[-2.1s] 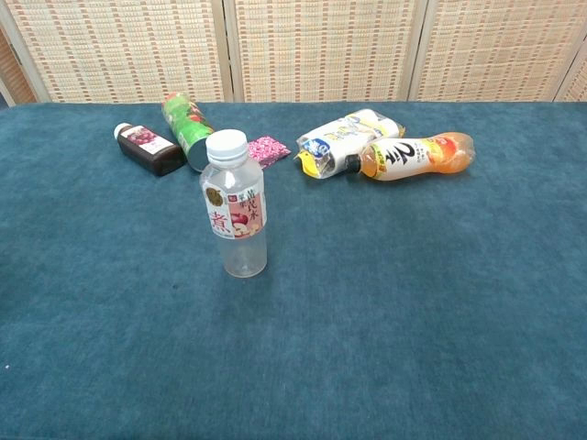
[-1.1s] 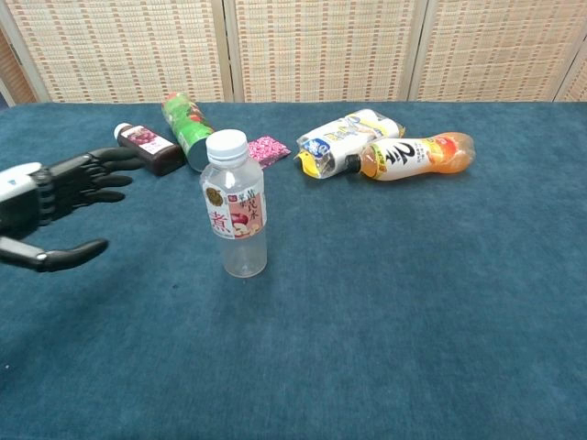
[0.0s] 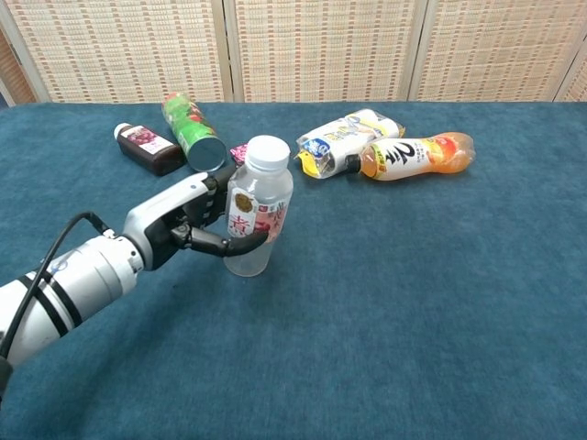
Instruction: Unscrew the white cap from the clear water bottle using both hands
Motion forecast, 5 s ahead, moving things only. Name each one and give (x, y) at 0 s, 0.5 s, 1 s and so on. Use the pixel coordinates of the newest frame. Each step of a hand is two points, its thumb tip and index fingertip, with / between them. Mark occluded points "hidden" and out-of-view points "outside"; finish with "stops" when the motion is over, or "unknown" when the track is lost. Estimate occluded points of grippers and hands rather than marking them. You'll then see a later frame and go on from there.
clear water bottle: (257, 214) (257, 189) (275, 163) (296, 153) (305, 154) (311, 157) (320, 171) (321, 169) (325, 170) (329, 172) (328, 176)
white bottle cap: (268, 151) (263, 109) (284, 73) (311, 61) (313, 61) (316, 64) (331, 79) (333, 77) (338, 78) (343, 81) (343, 86)
left robot hand: (267, 235)/(268, 171) (275, 196)/(268, 146) (297, 170)/(286, 121) (320, 162)/(309, 109) (329, 162)/(316, 109) (338, 166)/(323, 114) (346, 178)/(333, 126) (348, 177)/(334, 125) (351, 179)/(338, 127) (354, 183)/(341, 130) (353, 187)/(341, 134)
right robot hand: outside outside (485, 105)/(405, 30) (391, 88)/(329, 48) (366, 99)/(312, 54) (359, 98)/(308, 58) (351, 88)/(297, 56) (382, 82)/(325, 45) (388, 99)/(331, 67) (372, 110)/(314, 78) (372, 99)/(309, 55)

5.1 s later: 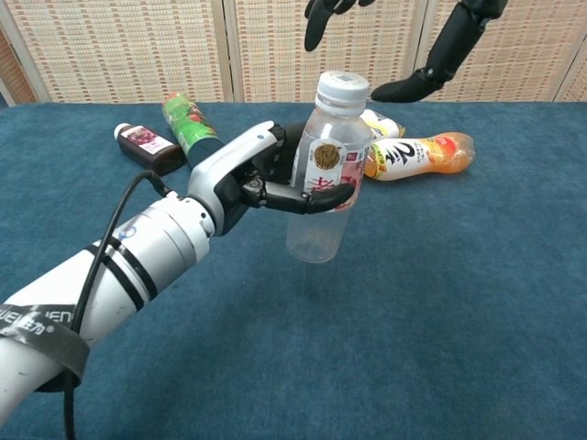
clear water bottle: (327, 177) (328, 179) (329, 181) (331, 182) (331, 182) (324, 181) (274, 160) (254, 179) (251, 191) (251, 192) (280, 196)
white bottle cap: (343, 87) (346, 89) (348, 92) (348, 93) (348, 82) (358, 66) (456, 110) (455, 184) (443, 237) (440, 265) (440, 265)
left robot hand: (353, 188)/(341, 135) (354, 191)/(342, 137) (355, 195)/(344, 140) (358, 196)/(346, 141) (357, 196)/(345, 141) (350, 195)/(339, 141) (297, 170)/(283, 123) (276, 191)/(263, 139) (271, 209)/(262, 151) (268, 211)/(261, 146) (266, 214)/(259, 142)
right robot hand: (372, 95)/(309, 49) (370, 104)/(328, 81) (373, 103)/(333, 82) (369, 105)/(332, 84) (366, 96)/(330, 74) (372, 78)/(336, 57) (470, 121)/(437, 103) (467, 195)/(437, 176) (457, 237)/(427, 217) (458, 247)/(413, 210) (462, 238)/(401, 179)

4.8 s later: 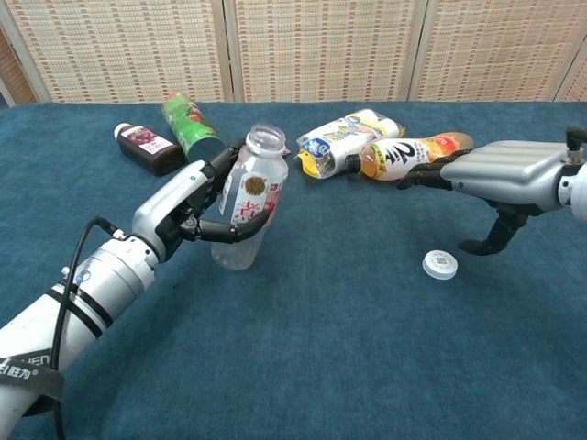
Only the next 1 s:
clear water bottle: (249, 199) (325, 192) (305, 212)
left robot hand: (268, 214)/(261, 146) (263, 214)/(256, 137) (209, 195)/(214, 104)
right robot hand: (460, 246)/(399, 187) (465, 227)/(405, 167) (512, 185)/(447, 111)

